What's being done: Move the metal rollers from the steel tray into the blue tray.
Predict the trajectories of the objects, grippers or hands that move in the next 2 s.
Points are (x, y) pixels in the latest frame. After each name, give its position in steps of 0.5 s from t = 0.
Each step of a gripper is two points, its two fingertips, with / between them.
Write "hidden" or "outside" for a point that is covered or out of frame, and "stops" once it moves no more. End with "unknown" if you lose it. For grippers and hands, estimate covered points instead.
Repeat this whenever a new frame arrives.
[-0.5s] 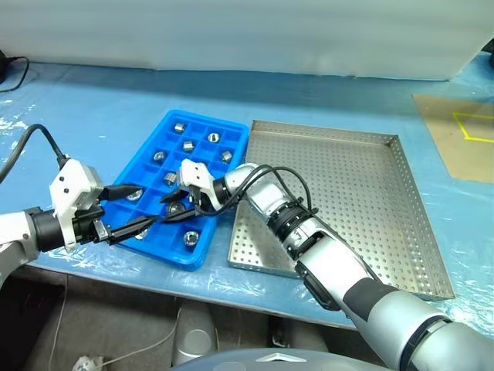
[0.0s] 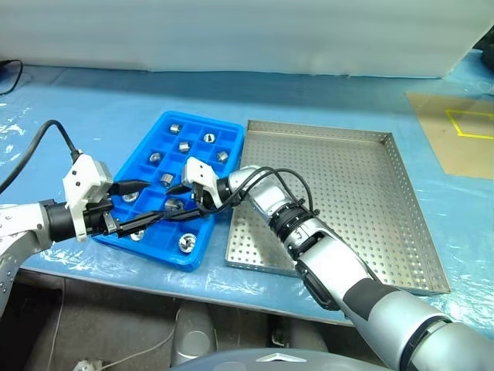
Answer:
left gripper: (151, 183)/(164, 214) (171, 170)/(182, 199) (199, 166)/(209, 192) (222, 163)/(233, 186) (242, 163)/(254, 183)
right gripper: (164, 192)/(165, 219) (185, 158)/(181, 182) (234, 149)/(222, 169) (268, 150)/(252, 165) (294, 151)/(275, 162)

